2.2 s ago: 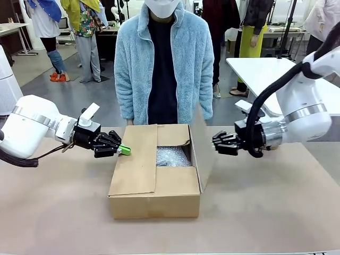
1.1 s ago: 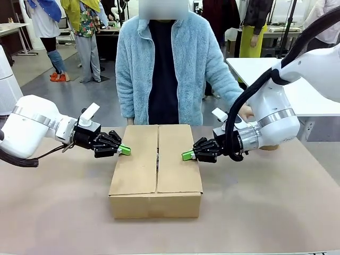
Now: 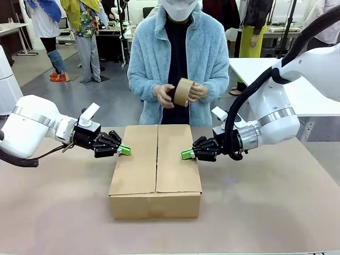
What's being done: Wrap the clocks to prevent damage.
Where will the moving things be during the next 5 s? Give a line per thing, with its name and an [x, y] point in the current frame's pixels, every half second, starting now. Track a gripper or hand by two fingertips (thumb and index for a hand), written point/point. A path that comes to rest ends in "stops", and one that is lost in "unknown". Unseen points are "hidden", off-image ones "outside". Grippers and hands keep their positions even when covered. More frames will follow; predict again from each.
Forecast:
roll of brown packing tape: [184, 92] [159, 96] [155, 99] [156, 103] [156, 103] [156, 103] [158, 110] [162, 123] [155, 131] [156, 135] [157, 138]
hand on the left: [174, 87]/[174, 105] [153, 94]/[156, 99] [152, 92]/[151, 100] [156, 87]/[149, 104] [152, 87]/[151, 97] [149, 87]/[152, 91] [148, 90]/[151, 92] [150, 112]/[151, 116] [148, 163]/[147, 172] [152, 174]/[152, 183] [156, 184]/[156, 193]
hand on the right: [193, 83]/[190, 87] [167, 81]/[165, 89] [161, 84]/[159, 90] [159, 88]/[158, 91] [159, 91]/[159, 96] [159, 94]/[160, 101] [162, 97]/[162, 105] [160, 104]/[165, 115] [154, 113]/[162, 124] [154, 119]/[164, 130] [154, 125]/[166, 136]

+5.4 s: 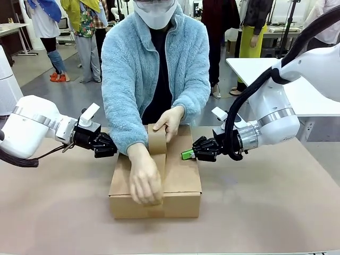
roll of brown packing tape: [157, 141] [157, 137] [156, 127] [154, 117] [156, 115] [159, 119] [166, 117] [174, 116] [186, 117] [214, 129] [243, 141]
hand on the left: [159, 192]/[159, 201] [173, 184]/[163, 204] [173, 182]/[164, 203] [173, 183]/[164, 203] [173, 183]/[164, 203] [173, 179]/[164, 199] [169, 160]/[165, 175] [165, 141]/[166, 151] [158, 127]/[163, 133] [143, 128]/[144, 134] [127, 129]/[125, 135]
hand on the right: [154, 129]/[167, 141] [155, 118]/[163, 129] [154, 109]/[161, 118] [153, 101]/[159, 110] [153, 101]/[161, 109] [158, 107]/[164, 113] [164, 107]/[171, 113] [169, 106]/[178, 112] [176, 108]/[185, 114] [187, 116]/[194, 122] [198, 124]/[204, 131]

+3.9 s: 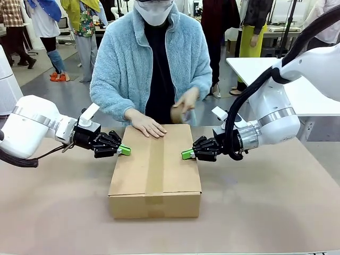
brown cardboard box: [156, 172] [156, 172] [156, 172] [156, 172] [156, 172] [155, 171] [154, 164] [159, 131] [201, 101] [245, 81] [264, 79]
roll of brown packing tape: [180, 114] [209, 127] [237, 139] [249, 144] stops
hand on the left: [161, 126]/[166, 132] [146, 128]/[148, 134] [131, 129]/[129, 135] [120, 129]/[118, 135] [120, 127]/[116, 136] [123, 124]/[118, 141] [125, 126]/[121, 140] [135, 101]/[130, 113] [164, 82]/[168, 94] [216, 71]/[229, 80] [237, 75]/[249, 82]
hand on the right: [174, 106]/[183, 112] [185, 114]/[193, 121] [195, 123]/[202, 129] [194, 125]/[198, 131] [195, 124]/[203, 130] [193, 120]/[199, 141] [188, 121]/[193, 138] [185, 98]/[193, 112] [195, 81]/[206, 89] outside [239, 63]/[246, 66]
robot's left gripper: [130, 153]/[130, 153] [130, 153]/[130, 153] [130, 152]/[130, 152] [101, 124]/[101, 124] [67, 113]/[67, 113] [64, 114]/[64, 114] [64, 114]/[64, 114] [64, 114]/[64, 114] [57, 118]/[67, 108] [49, 118]/[63, 104] [48, 117]/[63, 103]
robot's right gripper: [182, 156]/[182, 156] [182, 156]/[182, 156] [182, 155]/[182, 155] [198, 139]/[198, 139] [216, 114]/[216, 114] [218, 113]/[218, 113] [218, 113]/[218, 113] [218, 112]/[218, 114] [220, 109]/[221, 115] [224, 104]/[226, 117] [225, 103]/[228, 117]

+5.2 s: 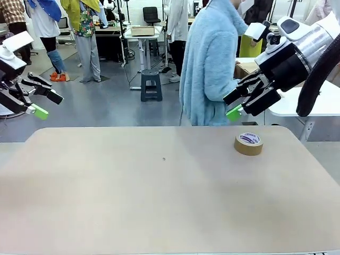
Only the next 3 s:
brown cardboard box: [271, 78] [284, 81] [291, 83] stops
hand on the left: [245, 77]/[257, 83] [265, 82]/[276, 88] [278, 85]/[288, 91] [280, 84]/[289, 91] stops
hand on the right: [239, 63]/[246, 66] [253, 65]/[259, 69] [262, 67]/[266, 71] stops
robot's left gripper: [47, 117]/[62, 103] [47, 116]/[61, 102] [45, 112]/[55, 102] [48, 110]/[53, 101] stops
robot's right gripper: [226, 103]/[228, 117] [228, 101]/[231, 115] [259, 98]/[268, 111] [269, 99]/[276, 109] stops

